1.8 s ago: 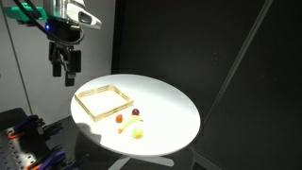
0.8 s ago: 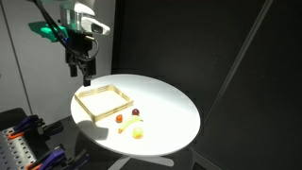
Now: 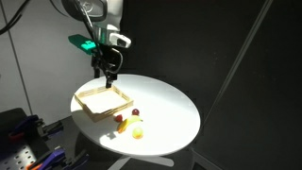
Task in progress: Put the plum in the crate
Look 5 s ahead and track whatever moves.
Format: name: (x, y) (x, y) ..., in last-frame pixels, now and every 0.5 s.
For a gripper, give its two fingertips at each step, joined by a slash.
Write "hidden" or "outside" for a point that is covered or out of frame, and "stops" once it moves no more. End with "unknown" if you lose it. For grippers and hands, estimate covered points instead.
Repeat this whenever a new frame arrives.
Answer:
gripper: (107, 88)/(97, 79) (120, 91)/(109, 82) (130, 95)/(120, 87) (137, 97)/(127, 90) (142, 100)/(131, 94) (145, 106)/(134, 100) (148, 106)/(137, 101) (149, 105)/(138, 100) (147, 107)/(135, 102) (144, 107)/(132, 102) (144, 107)/(132, 102)

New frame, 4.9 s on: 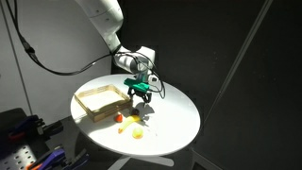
dark purple plum: (135, 112) (135, 112) (135, 112) (135, 112) (135, 112) (135, 112) (135, 112) (135, 112) (136, 111) (138, 108) (138, 103)
gripper: (144, 107)/(132, 102) (143, 108)/(131, 103) (142, 108)/(131, 103) (143, 109)/(131, 104) (143, 110)/(131, 106) (142, 112)/(131, 107) (142, 114)/(131, 109) (142, 114)/(131, 110) (140, 115)/(133, 112) (141, 112)/(134, 109) (142, 106)/(134, 103)

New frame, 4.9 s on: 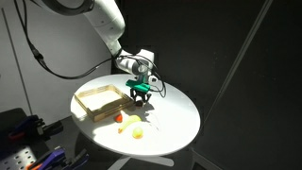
dark purple plum: (139, 103) (131, 99) (121, 97) (113, 97) (111, 99) (113, 103) stops
gripper: (142, 107)/(135, 104) (135, 102)/(127, 100) (125, 100)/(117, 98) (117, 100)/(109, 99) (115, 101)/(107, 99) (117, 101)/(105, 98) (120, 100)/(108, 97) (119, 99)/(107, 94) (114, 99)/(103, 94) (109, 97)/(99, 91) (106, 92)/(95, 86)

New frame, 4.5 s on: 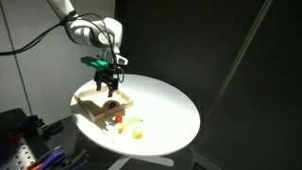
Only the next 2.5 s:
gripper: (110, 97)/(99, 91) (106, 92)/(96, 86) (102, 86)/(92, 79) (97, 80)/(86, 74) stops

